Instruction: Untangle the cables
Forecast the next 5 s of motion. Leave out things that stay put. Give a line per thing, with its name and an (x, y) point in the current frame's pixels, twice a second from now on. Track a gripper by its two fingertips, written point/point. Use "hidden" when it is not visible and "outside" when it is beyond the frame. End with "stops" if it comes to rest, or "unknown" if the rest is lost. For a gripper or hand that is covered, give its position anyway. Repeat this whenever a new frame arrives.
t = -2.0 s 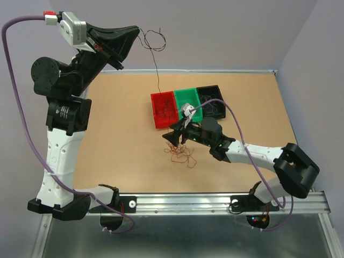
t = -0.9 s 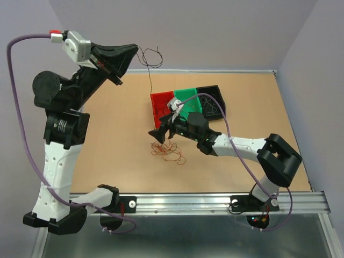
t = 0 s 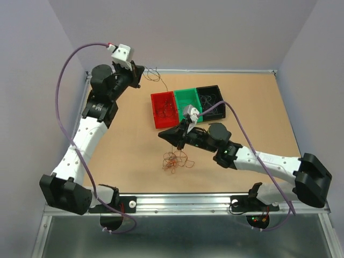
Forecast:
orange cable: (176, 161) (187, 154) (174, 147) (172, 143) (171, 142) (171, 142) (175, 135) (179, 126) (179, 126) (175, 142) (174, 144)
coiled black cable: (162, 94) (174, 111) (175, 116) (179, 117) (179, 118) (181, 118) (184, 107) (185, 95) (193, 83) (240, 49) (198, 63)
thin dark cable: (175, 159) (185, 151) (173, 144) (172, 141) (172, 141) (172, 141) (176, 135) (179, 126) (179, 126) (176, 142) (175, 144)
robot's left gripper: (144, 67)/(144, 67) (163, 97)/(163, 97) (171, 102)/(171, 102) (172, 107)/(172, 107) (172, 109)/(172, 109) (170, 105)/(172, 109) (160, 98)/(168, 115) (175, 105)/(181, 122) (184, 112)/(187, 118) (185, 132)/(186, 136) (144, 98)/(155, 106)
robot's right gripper: (158, 133)/(158, 133) (164, 105)/(164, 105) (174, 105)/(174, 105) (174, 111)/(182, 105) (168, 120)/(177, 112) (170, 121)/(170, 121) (179, 101)/(179, 101) (179, 85)/(179, 85) (183, 79)/(183, 79) (255, 28)/(255, 28) (192, 53)/(192, 53)

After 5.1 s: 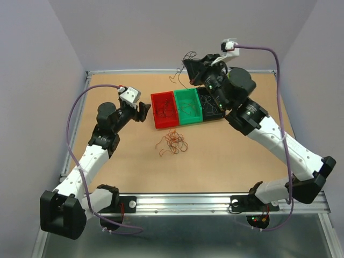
coiled black cable: (184, 68) (172, 88) (163, 103) (164, 111) stops
robot's left gripper: (139, 98)/(151, 105) (138, 105)/(149, 110) (137, 103)/(147, 108) (135, 103)/(146, 107) (135, 103)/(146, 107) (135, 102)/(146, 107) (135, 102)/(146, 107) (135, 102)/(146, 107) (136, 103)/(146, 108) (138, 105)/(147, 110) (138, 106)/(148, 111)
robot's right gripper: (184, 60)/(184, 60) (169, 84)/(169, 84) (162, 97)/(162, 97) (162, 108)/(162, 108) (163, 107)/(164, 107) (158, 100)/(167, 99) (163, 100)/(177, 96) (173, 91)/(186, 88) (176, 98)/(176, 98) (165, 103)/(165, 103) (162, 111)/(162, 111)

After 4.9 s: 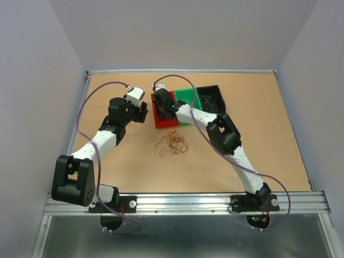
robot's left gripper: (138, 106)/(148, 111) (136, 102)/(150, 109) (155, 112)/(166, 123) (142, 108)/(154, 116) (145, 100)/(154, 109) (144, 97)/(153, 105) (128, 90)/(140, 98) (138, 100)/(149, 107) (139, 102)/(150, 109) (139, 102)/(150, 109) (139, 105)/(150, 111)
robot's right gripper: (162, 110)/(162, 110) (158, 99)/(164, 97) (173, 117)/(190, 112) (167, 109)/(175, 107) (161, 105)/(161, 105) (161, 95)/(161, 95) (158, 102)/(161, 101) (180, 114)/(185, 113) (179, 126)/(187, 124) (177, 123)/(181, 122) (174, 124)/(180, 122)

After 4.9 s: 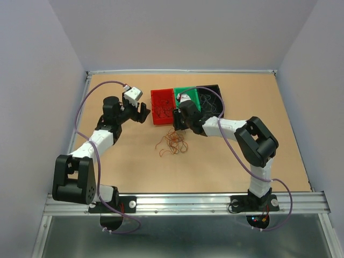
orange cable: (174, 143) (174, 143) (174, 143) (174, 143) (174, 143) (174, 143) (174, 143) (174, 143) (174, 143) (167, 132) (169, 124)
thin dark cable: (175, 143) (175, 143) (175, 143) (175, 143) (175, 143) (175, 143) (175, 143) (175, 143) (175, 143) (168, 136) (168, 132)
robot's left gripper: (139, 104)/(150, 110) (139, 105)/(149, 112) (139, 106)/(150, 112) (139, 105)/(149, 110) (138, 105)/(149, 110) (139, 106)/(150, 112) (142, 106)/(153, 114) (151, 109)/(160, 119) (150, 110)/(160, 120) (153, 112)/(161, 123) (157, 109)/(164, 123)
robot's right gripper: (174, 124)/(181, 122) (176, 123)/(176, 123) (173, 114)/(173, 114) (159, 99)/(159, 99) (159, 108)/(159, 108) (159, 101)/(162, 100) (161, 106)/(173, 102) (176, 127)/(187, 123) (170, 132)/(176, 129) (169, 125)/(169, 125) (175, 113)/(175, 113)

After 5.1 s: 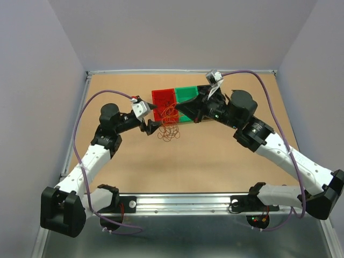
orange cable: (169, 122) (186, 119) (189, 125) (189, 129) (190, 129) (189, 127) (222, 112) (227, 113) (236, 119) (226, 121) (186, 121)
thin dark cable: (169, 131) (184, 126) (186, 131) (186, 133) (188, 134) (184, 132) (160, 109) (145, 104) (122, 109) (108, 111) (125, 112)
robot's left gripper: (157, 107)/(165, 121) (146, 99)/(158, 108) (166, 115)/(172, 130) (174, 121)/(177, 135) (180, 123)/(182, 136) (181, 122)/(181, 122) (129, 97)/(129, 97) (88, 91)/(88, 91) (69, 95)/(69, 95) (63, 95)/(63, 95) (93, 92)/(93, 92)
robot's right gripper: (175, 106)/(175, 106) (197, 104)/(197, 104) (203, 111)/(203, 111) (198, 113)/(198, 113) (196, 115)/(196, 115) (199, 113)/(199, 113) (254, 106)/(254, 106) (262, 107)/(262, 107) (267, 108)/(267, 108) (272, 109)/(272, 109) (197, 109)/(197, 109)

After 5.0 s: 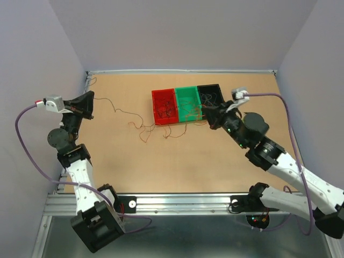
orange cable: (185, 121) (166, 145) (162, 146) (161, 146) (162, 145) (163, 148) (167, 148) (175, 149) (175, 150) (175, 151) (173, 152)
thin dark cable: (125, 112) (122, 116) (134, 122) (135, 122) (130, 119) (126, 111) (111, 86) (80, 71) (91, 76) (100, 86) (92, 97)
robot's left gripper: (91, 91)/(91, 91) (102, 92)/(102, 92) (117, 105)/(117, 105) (118, 104)/(118, 104) (114, 95)/(114, 95) (108, 82)/(108, 82) (75, 31)/(75, 31) (11, 16)/(11, 16) (30, 38)/(30, 38) (68, 64)/(68, 64) (88, 72)/(88, 72)
robot's right gripper: (202, 108)/(202, 108) (174, 134)/(174, 134) (160, 143)/(162, 142) (156, 144)/(163, 135) (156, 145)/(163, 134) (152, 137)/(154, 133) (163, 145)/(163, 145) (181, 143)/(181, 143) (196, 145)/(196, 145) (173, 156)/(187, 148) (172, 156)/(178, 151)

